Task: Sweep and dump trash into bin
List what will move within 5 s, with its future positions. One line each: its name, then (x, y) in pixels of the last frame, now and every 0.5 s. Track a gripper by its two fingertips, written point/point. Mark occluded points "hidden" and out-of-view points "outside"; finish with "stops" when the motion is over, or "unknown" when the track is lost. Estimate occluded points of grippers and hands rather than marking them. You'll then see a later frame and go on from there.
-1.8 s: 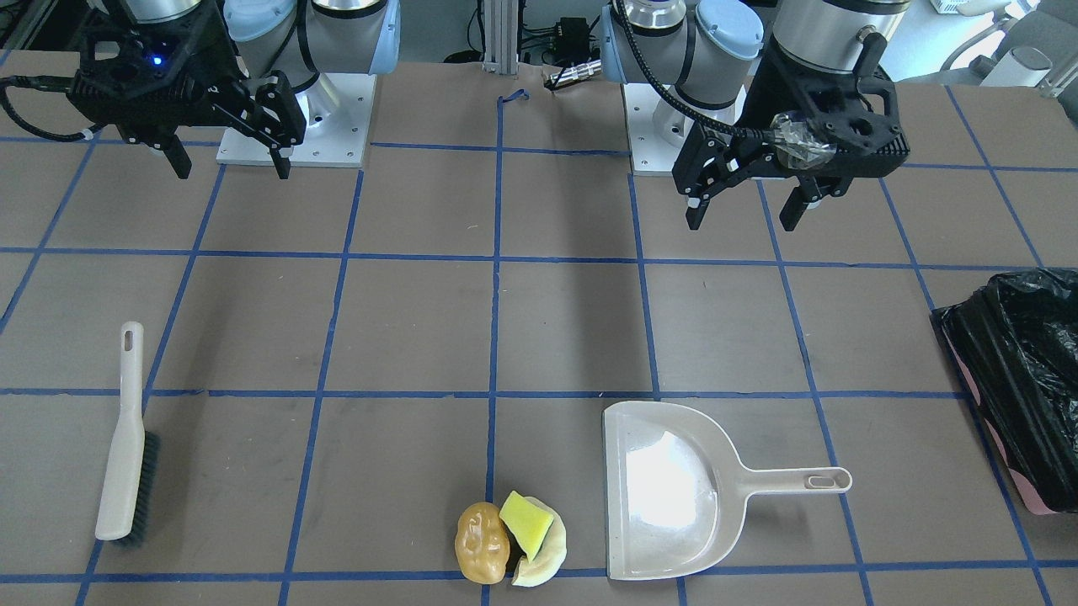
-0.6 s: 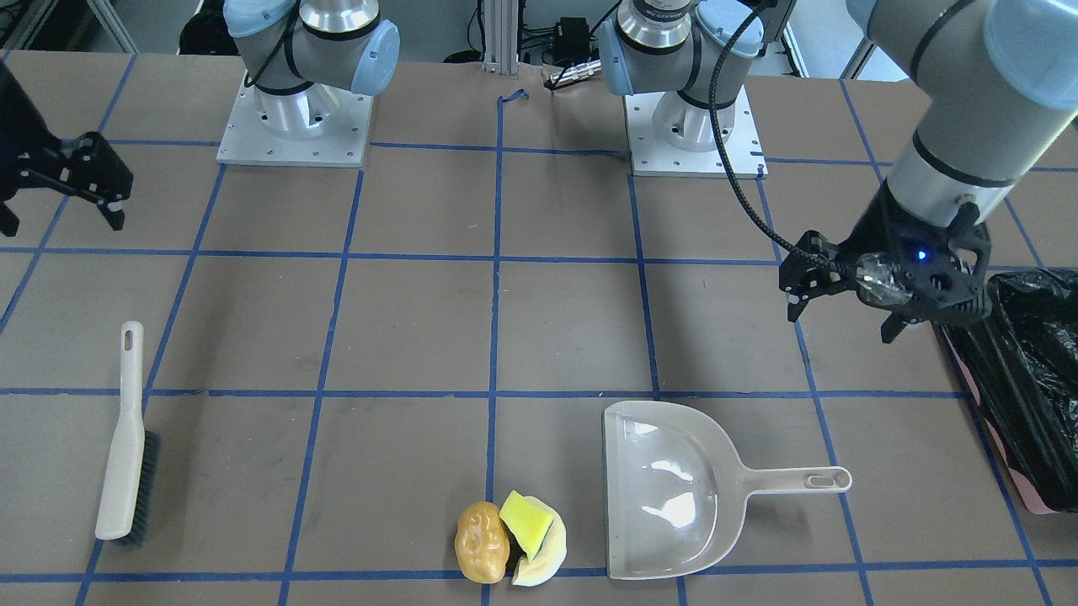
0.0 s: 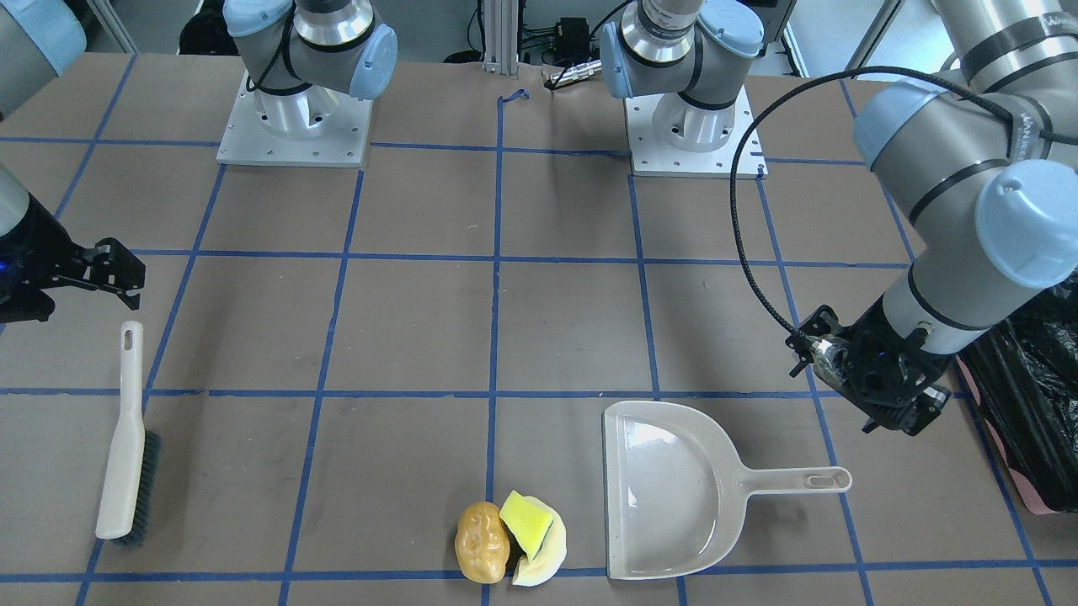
white hand brush: (126, 443) (126, 443) (126, 443) (120, 443) (113, 444) (129, 451) (193, 470) (302, 466) (369, 474) (428, 486) (485, 488)
brown potato: (482, 542) (482, 542) (482, 542) (482, 542) (482, 542) (482, 542) (482, 542) (482, 542) (490, 542) (499, 542) (525, 540)
yellow sponge piece: (526, 522) (526, 522) (526, 522) (526, 522) (526, 522) (526, 522) (526, 522) (526, 522) (532, 520) (539, 518) (559, 506)
pale curved food slice: (542, 547) (542, 547) (542, 547) (542, 547) (542, 547) (542, 547) (542, 547) (542, 547) (545, 548) (549, 550) (568, 550)
robot's left gripper: (860, 426)/(794, 376) (844, 492)/(799, 428) (821, 514)/(792, 448) (817, 517)/(793, 455) (807, 511)/(787, 458) (794, 498)/(785, 473) (790, 495)/(781, 471) (784, 493)/(777, 468) stops
robot's right gripper: (133, 305)/(49, 315) (145, 355)/(68, 369) (150, 371)/(79, 384) (155, 373)/(97, 384) (138, 378)/(119, 382) (128, 384)/(107, 387) (209, 399)/(189, 400) (327, 396)/(308, 397) (401, 409)/(383, 410) (446, 420)/(428, 421) (498, 422)/(480, 422)

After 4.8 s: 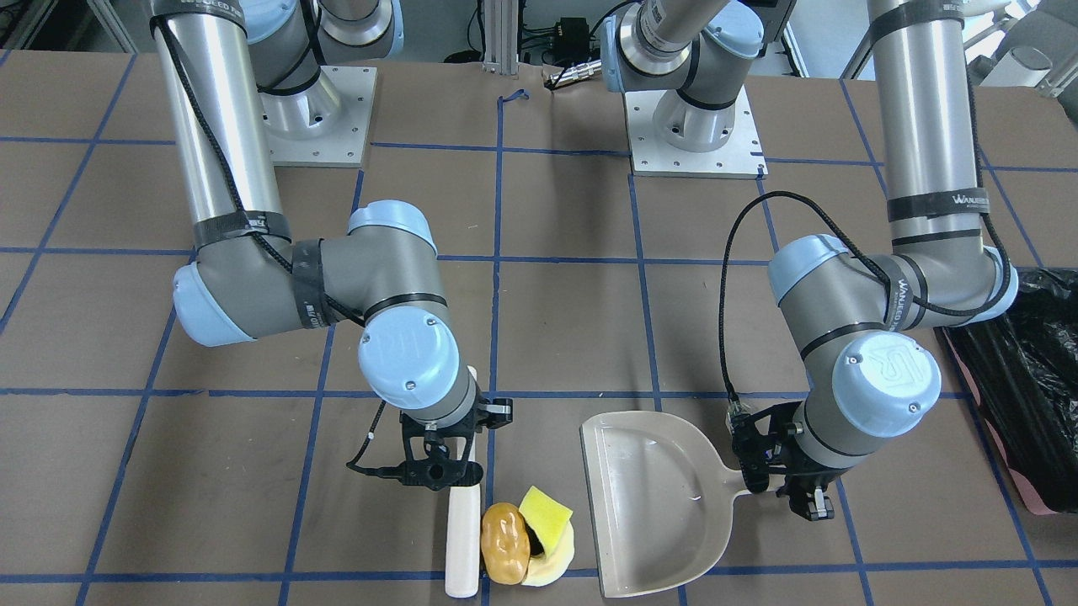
white hand brush: (465, 493) (520, 480) (575, 466) (600, 458) (597, 454) (532, 452) (334, 454) (137, 456) (116, 453) stops
white dustpan: (680, 500) (680, 500) (680, 500) (679, 501) (677, 502) (709, 503) (815, 501) (920, 499) (1020, 436) (1075, 364) (1076, 320)
brown potato: (505, 542) (559, 537) (613, 531) (640, 524) (642, 515) (681, 508) (797, 507) (913, 507) (1021, 444) (1076, 404) hidden
yellow sponge piece: (544, 517) (585, 488) (626, 460) (648, 448) (654, 453) (690, 455) (790, 453) (889, 450) (1002, 393) (1065, 357) hidden
pale curved food slice: (551, 550) (599, 548) (647, 546) (672, 544) (674, 541) (713, 540) (829, 543) (945, 547) hidden hidden hidden
robot's left gripper: (778, 493)/(770, 468) (778, 493)/(771, 469) (778, 493)/(771, 469) (779, 493)/(771, 469) (774, 494)/(767, 469) (774, 494)/(765, 470) (851, 484)/(837, 460) (987, 456)/(968, 432) outside outside outside
robot's right gripper: (474, 422)/(457, 422) (543, 416)/(525, 414) (612, 399)/(594, 397) (646, 381)/(628, 380) (619, 380)/(601, 379) (488, 377)/(468, 376) (283, 377)/(261, 378) (156, 383)/(136, 383) stops

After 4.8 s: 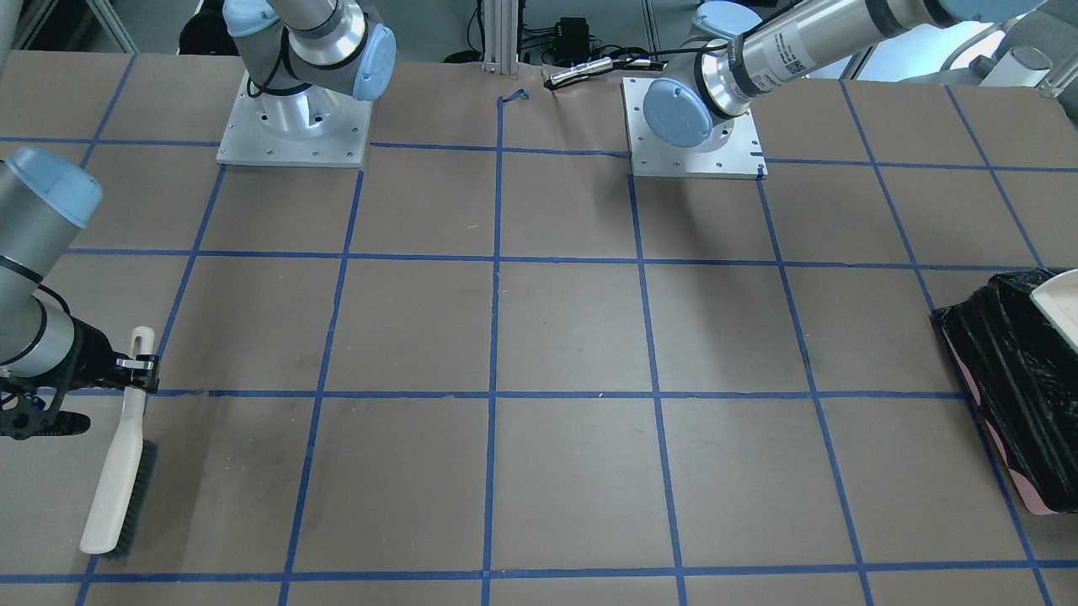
white dustpan: (1076, 320) hidden hidden hidden hidden hidden hidden hidden (1031, 390) (888, 440) (783, 478)
robot's left gripper: outside outside outside outside outside outside outside outside outside (1031, 468)/(1021, 439) (878, 489)/(871, 462)
robot's right gripper: (154, 386)/(136, 386) (147, 383)/(129, 383) (148, 384)/(129, 384) (152, 380)/(85, 379) (118, 321)/(41, 318) (139, 244)/(50, 246) (189, 215)/(96, 223) (201, 209)/(111, 218) (232, 196)/(142, 209) (269, 187)/(181, 204) (287, 184)/(200, 204)

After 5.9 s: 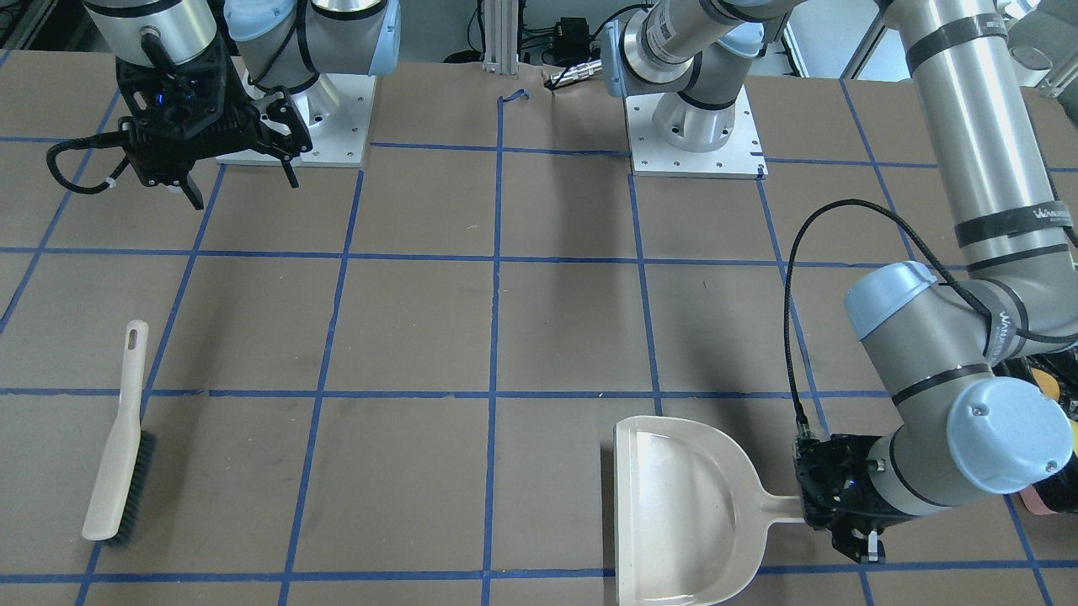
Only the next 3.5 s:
robot's left gripper: (815, 525)/(810, 498) (800, 518)/(796, 492) (803, 521)/(795, 480) (790, 485)/(769, 422) (775, 374)/(724, 313) (793, 259)/(715, 225) (774, 208)/(698, 186) (783, 210)/(701, 192)

